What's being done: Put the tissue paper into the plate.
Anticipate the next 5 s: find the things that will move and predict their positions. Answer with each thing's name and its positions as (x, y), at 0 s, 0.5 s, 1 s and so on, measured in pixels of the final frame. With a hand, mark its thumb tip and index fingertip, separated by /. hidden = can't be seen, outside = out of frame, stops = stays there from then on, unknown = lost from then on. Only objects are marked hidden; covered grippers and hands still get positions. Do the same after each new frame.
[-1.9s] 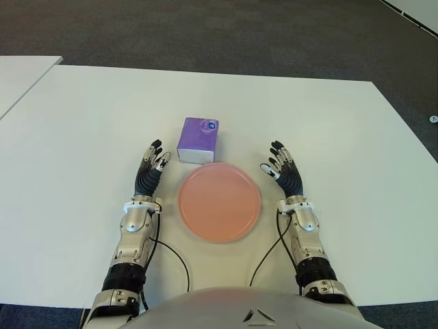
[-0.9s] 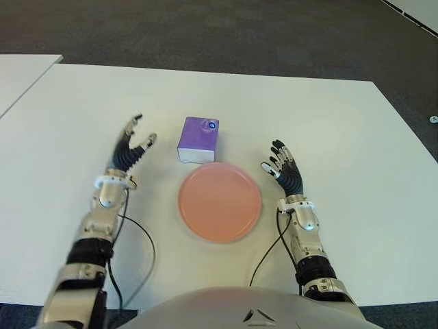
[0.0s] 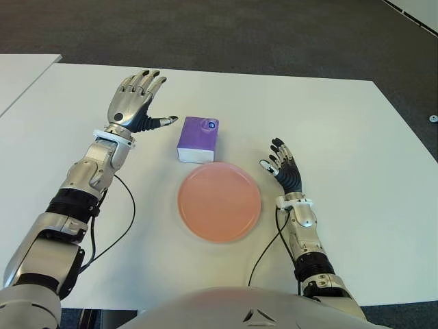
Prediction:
left robot hand: (177, 118)/(166, 78) (190, 138)/(192, 100) (192, 149)/(196, 114) (193, 153)/(199, 119) (193, 154)/(200, 121) (192, 152)/(199, 118) (194, 149)/(201, 114) (196, 148)/(203, 114) (197, 148)/(205, 117) (199, 149)/(206, 119) (200, 149)/(208, 122)

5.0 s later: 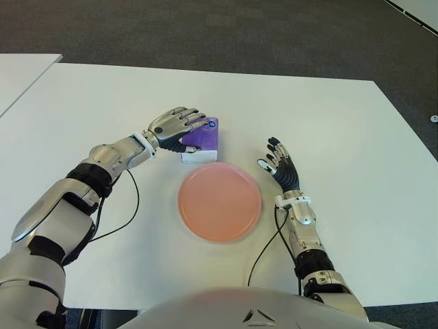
purple tissue pack: (200, 140) (200, 140) (201, 140) (201, 140) (201, 140) (202, 139) (204, 139) (207, 138) (211, 139) stops
left robot hand: (200, 149)/(208, 122) (200, 148)/(208, 121) (200, 148)/(207, 121) (199, 148)/(206, 121) (198, 149)/(205, 122) (197, 153)/(204, 126) (198, 155)/(205, 128) (201, 157)/(209, 130) (204, 159)/(214, 131) stops

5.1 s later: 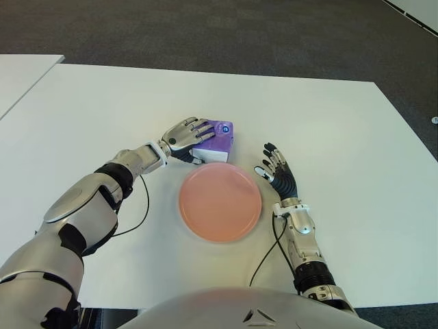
purple tissue pack: (212, 141) (212, 141) (212, 141) (212, 141) (212, 142) (211, 142) (211, 142) (211, 142) (205, 138) (187, 107) (189, 63)
left robot hand: (205, 162)/(215, 134) (205, 163)/(215, 135) (205, 164)/(214, 135) (205, 164)/(214, 135) (205, 163)/(213, 135) (205, 162)/(211, 134) (205, 162)/(211, 134) (206, 162)/(211, 134) (201, 154)/(204, 126) (188, 123)/(177, 93) (191, 85)/(173, 50)

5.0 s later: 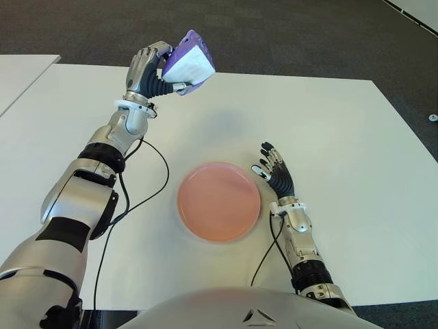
purple tissue pack: (188, 63) (194, 63) (215, 117) (220, 165) (219, 181) (219, 189) (223, 198) (224, 201) (226, 197) stops
left robot hand: (191, 85)/(172, 50) (196, 89)/(178, 49) (210, 141)/(209, 100) (209, 182)/(221, 145) (207, 195)/(222, 160) (207, 203)/(223, 169) (211, 211)/(227, 177) (213, 220)/(230, 181) (214, 222)/(238, 178) (209, 220)/(234, 176) (197, 182)/(212, 138)

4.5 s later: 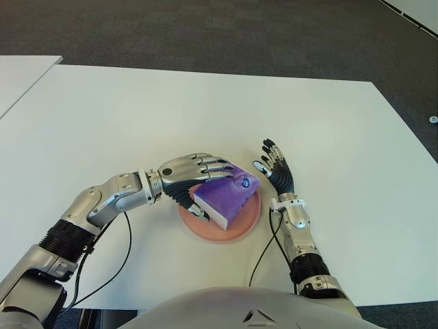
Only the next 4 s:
left robot hand: (209, 219)/(233, 175) (197, 179)/(210, 135) (184, 139)/(187, 94) (173, 132)/(167, 100) (167, 135)/(156, 114) (170, 143)/(158, 126) (172, 147)/(159, 132) (171, 146)/(157, 134) (172, 148)/(159, 136)

